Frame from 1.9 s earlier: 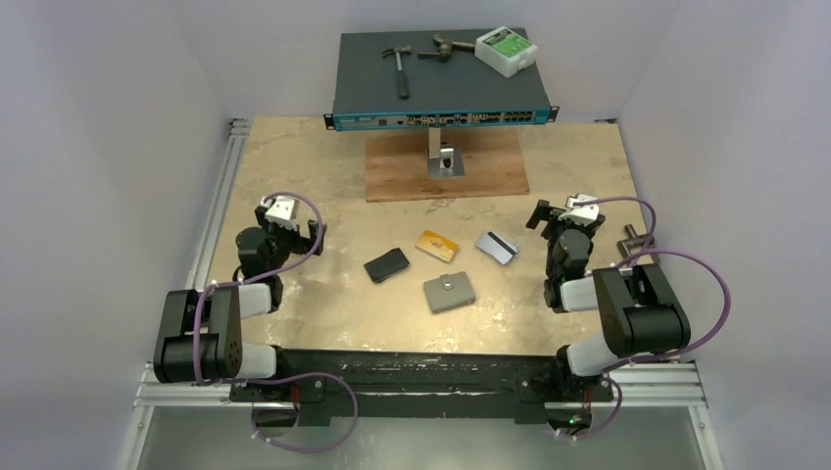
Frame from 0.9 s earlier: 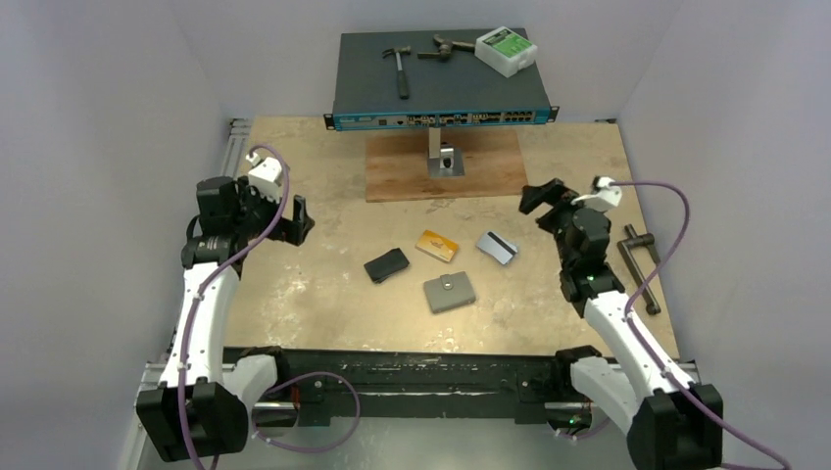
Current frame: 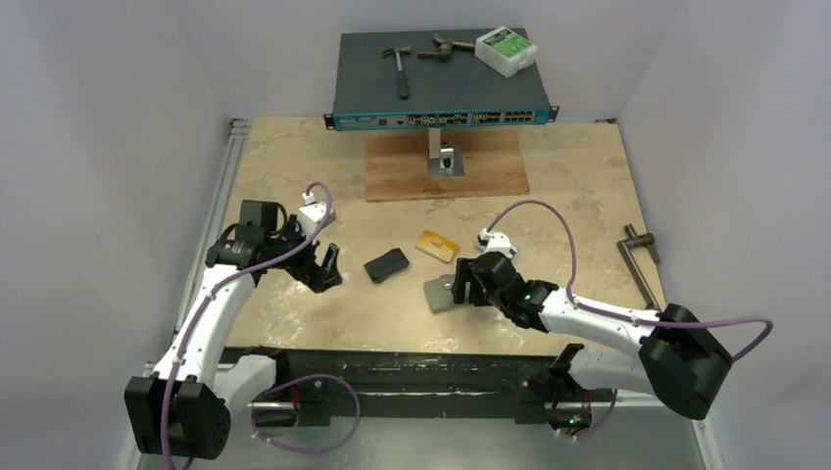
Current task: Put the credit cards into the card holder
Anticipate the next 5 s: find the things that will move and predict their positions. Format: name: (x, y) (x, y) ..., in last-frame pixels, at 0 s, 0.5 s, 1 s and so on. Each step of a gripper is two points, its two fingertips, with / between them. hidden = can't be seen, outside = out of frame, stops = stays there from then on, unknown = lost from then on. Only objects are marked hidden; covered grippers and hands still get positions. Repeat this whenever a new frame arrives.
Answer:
grey card holder: (449, 292) (441, 292) (442, 293) (438, 296) (432, 299) (428, 299) (425, 291) (418, 266) (403, 244) (389, 230) (387, 226)
robot's left gripper: (316, 258)/(341, 279) (311, 252)/(338, 273) (313, 252)/(340, 272) (313, 252)/(340, 272) (314, 249)/(341, 269) (322, 245)/(348, 266) (361, 253)/(380, 272) (385, 261)/(398, 275) (391, 247)/(396, 251) (390, 231)/(389, 234) (384, 227)/(383, 229)
robot's right gripper: (453, 288)/(479, 287) (434, 323)/(457, 318) (443, 270)/(476, 268) (438, 290)/(464, 285) (437, 302)/(460, 299) (438, 300)/(440, 300) (438, 291)/(439, 291) (428, 266)/(429, 266) (418, 244)/(419, 244) (404, 234)/(405, 234) (406, 232)/(407, 232)

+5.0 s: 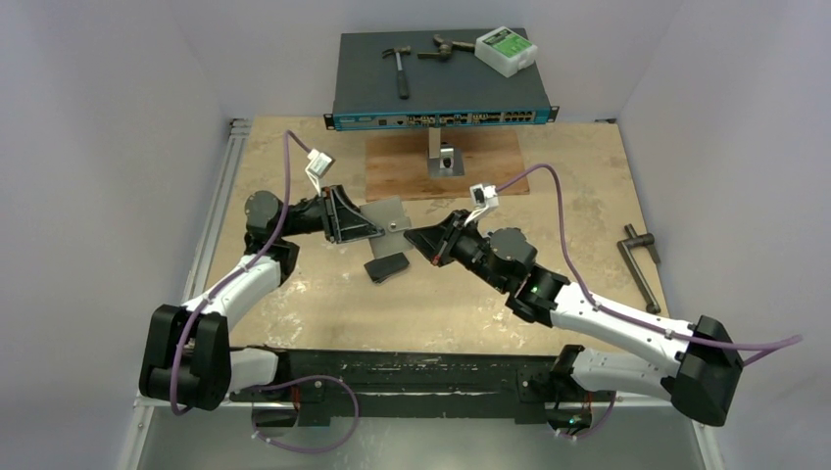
grey card holder: (387, 226) (384, 219) (371, 236) (368, 237) (364, 234) (361, 235) (363, 239) (368, 242) (374, 248) (377, 254) (378, 257)
robot's left gripper: (384, 227)/(383, 229) (383, 221)/(383, 221) (368, 236)/(369, 237) (367, 238)/(369, 240) (364, 235)/(366, 237) (360, 236)/(362, 237) (360, 238)/(362, 239) (364, 239)/(366, 241) (372, 248)/(373, 249) (376, 255)/(377, 257) (376, 257)/(377, 259)
robot's right gripper: (406, 232)/(407, 231) (403, 226)/(427, 223) (379, 229)/(404, 228) (369, 232)/(392, 233) (370, 231)/(385, 233) (368, 230)/(370, 231) (375, 233)/(377, 233) (416, 247)/(420, 248) (384, 239)/(418, 227) (387, 249)/(402, 242) (394, 253)/(407, 247)

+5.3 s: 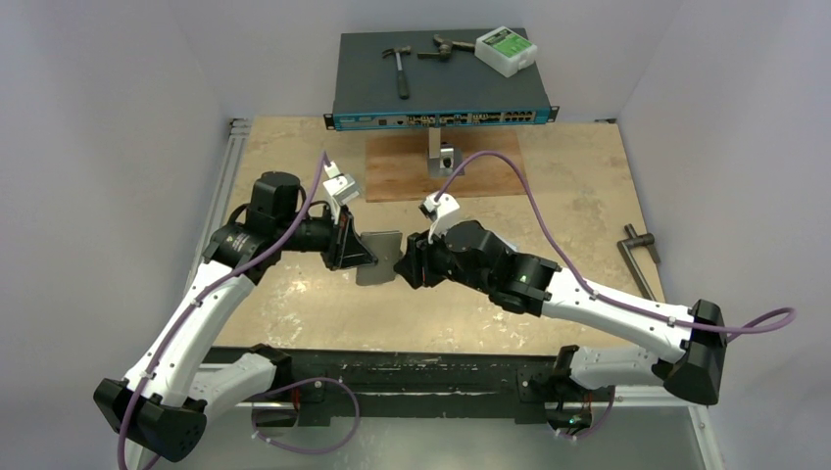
grey card holder: (378, 257) (397, 283) (423, 319) (425, 320) (421, 312) (407, 317) (414, 316) (426, 319) (421, 318) (413, 315) (404, 315)
robot's left gripper: (377, 257)/(378, 258) (373, 253)/(381, 266) (353, 256)/(377, 276) (360, 267)/(376, 294) (366, 283)/(376, 314) (367, 285)/(375, 318) (367, 288)/(371, 325) (367, 287)/(374, 324) (362, 289)/(367, 328) (379, 271)/(382, 314) (401, 277)/(401, 301)
robot's right gripper: (397, 264)/(410, 257) (412, 258)/(413, 257) (433, 305)/(435, 304) (431, 295)/(432, 294) (436, 291)/(438, 291) (426, 307)/(428, 307) (430, 304)/(432, 304) (445, 296)/(446, 296) (425, 303)/(427, 302) (414, 291)/(416, 291) (410, 307)/(412, 307)

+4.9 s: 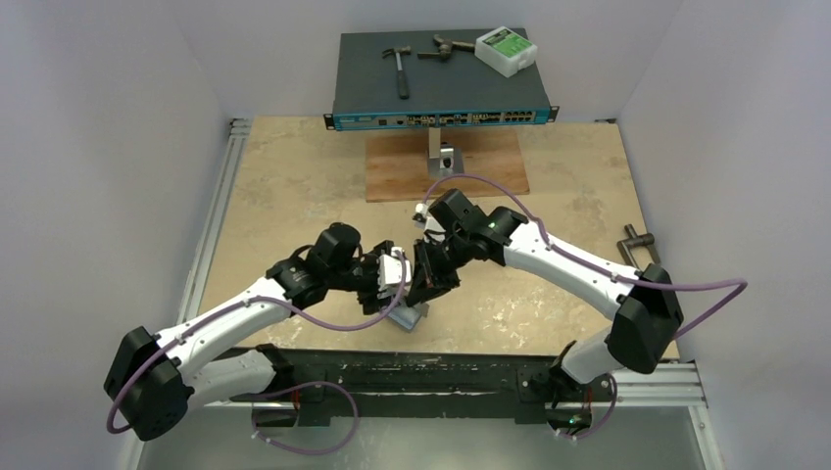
grey card holder: (406, 312) (403, 325) (426, 317) (452, 322) stops
robot's left gripper: (398, 270)/(401, 303) (406, 292)/(404, 303) (401, 280)/(397, 310) (389, 274)/(388, 304) (371, 256)/(382, 281) (364, 236)/(377, 261) (363, 232)/(375, 258) (359, 231)/(372, 257) (355, 229)/(369, 254) (369, 231)/(377, 260) (370, 232)/(376, 262)
robot's right gripper: (410, 303)/(411, 303) (422, 319)/(423, 320) (459, 330)/(460, 330) (478, 335)/(483, 335) (462, 292)/(488, 293) (413, 274)/(438, 277) (387, 262)/(410, 265) (391, 257)/(405, 260) (397, 257)/(409, 260) (389, 260)/(407, 265) (385, 263)/(400, 269)

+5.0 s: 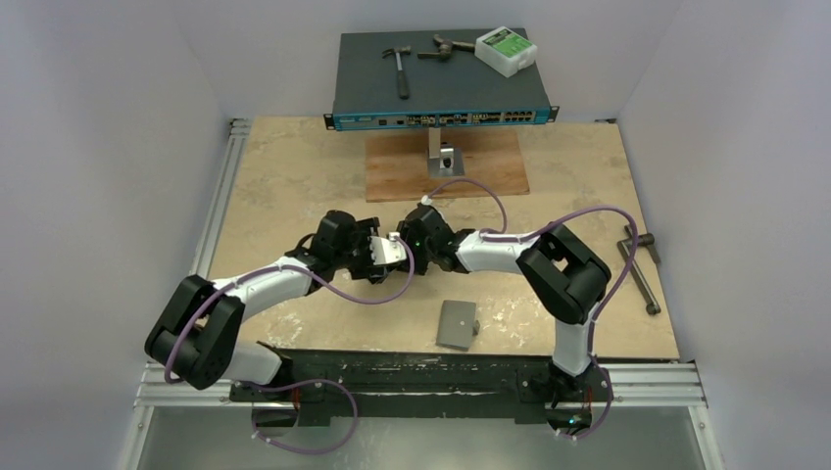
black card: hidden hidden (382, 265) (382, 265) (382, 265) (385, 267) (391, 272) (403, 283) (414, 293) stops
robot's left gripper: (370, 231)/(376, 261) (378, 235)/(380, 265) (366, 221)/(372, 250) (343, 222)/(355, 249) (336, 216)/(350, 243) (336, 216)/(350, 243) (337, 217)/(351, 243) (339, 219)/(353, 245) (358, 232)/(369, 259) (366, 243)/(377, 270) (369, 240)/(379, 266)
robot's right gripper: (385, 263)/(400, 269) (386, 260)/(402, 268) (389, 255)/(409, 264) (388, 256)/(406, 262) (396, 259)/(409, 264) (405, 262)/(415, 266) (403, 261)/(415, 266) (402, 263)/(418, 270) (409, 266)/(431, 271) (417, 274)/(439, 276) (406, 258)/(429, 259)

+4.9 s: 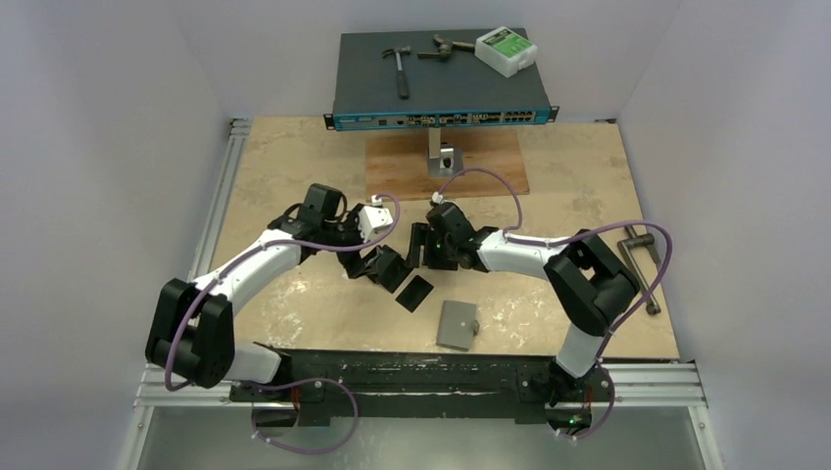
robot's left gripper: (367, 242)/(377, 269) (371, 241)/(374, 272) (374, 251)/(367, 285) (388, 274)/(375, 302) (391, 272)/(382, 291) (387, 277)/(381, 289) (387, 282)/(378, 297) (387, 284)/(378, 298) (390, 284)/(380, 298) (384, 271)/(377, 286) (378, 256)/(372, 272)
robot's right gripper: (408, 263)/(431, 264) (398, 259)/(418, 256) (394, 259)/(412, 254) (396, 265)/(409, 260) (393, 267)/(404, 262) (395, 270)/(403, 266) (397, 267)/(406, 264) (400, 273)/(406, 271) (396, 277)/(404, 274) (399, 260)/(413, 258) (388, 248)/(406, 244)

